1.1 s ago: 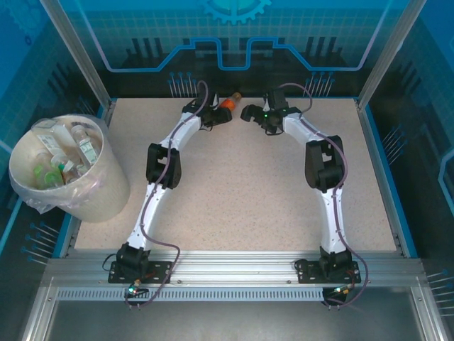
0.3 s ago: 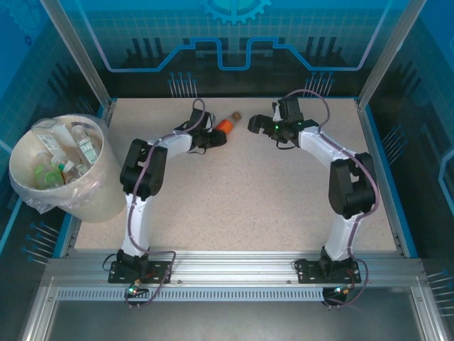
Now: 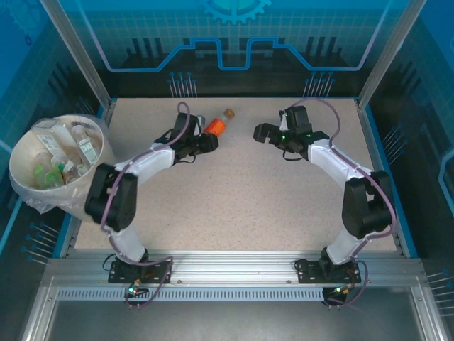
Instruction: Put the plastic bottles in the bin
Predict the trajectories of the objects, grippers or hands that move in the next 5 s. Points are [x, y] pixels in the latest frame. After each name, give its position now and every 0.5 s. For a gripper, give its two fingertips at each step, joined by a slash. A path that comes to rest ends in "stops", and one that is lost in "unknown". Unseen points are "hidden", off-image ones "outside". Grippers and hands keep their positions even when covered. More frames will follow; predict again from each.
clear plastic bottle with orange label: [218, 126] [192, 77] [205, 100] hidden hidden hidden [311, 111] hidden [289, 118] [252, 142] [232, 161]
left gripper: [216, 139]/[206, 131] [167, 121]/[160, 118] [178, 129]/[160, 127] [205, 122]/[185, 120] [218, 116]/[200, 115] [218, 122]/[200, 121] [215, 131]/[197, 130] [212, 132]/[194, 132] [221, 139]/[199, 140] [237, 149]/[215, 151] [238, 152]/[222, 153]
right gripper: [255, 135]/[269, 129] [257, 133]/[272, 126] [251, 131]/[266, 125] [245, 119]/[259, 114] [260, 113]/[273, 108] [283, 110]/[295, 104] [297, 110]/[309, 104] [299, 120]/[311, 114] [280, 136]/[294, 130] [249, 163]/[264, 152] [231, 184]/[250, 168]

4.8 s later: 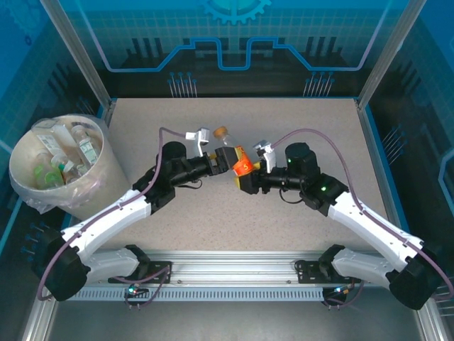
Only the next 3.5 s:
clear plastic bottle with orange label: [236, 158] [212, 156] [152, 126] hidden [60, 169] stops
left gripper: [240, 153]/[219, 153] [221, 143]/[209, 145] [144, 114]/[132, 117] [71, 118]/[58, 124] [103, 125]/[75, 128] [178, 141]/[155, 140] [176, 164]/[161, 163] [176, 167]/[163, 167]
right gripper: [236, 181]/[255, 166] [230, 184]/[250, 166] [254, 167]/[275, 153] [287, 154]/[305, 150] [293, 156]/[310, 151] [308, 168]/[322, 162] [295, 170]/[310, 166] [289, 167]/[304, 165]

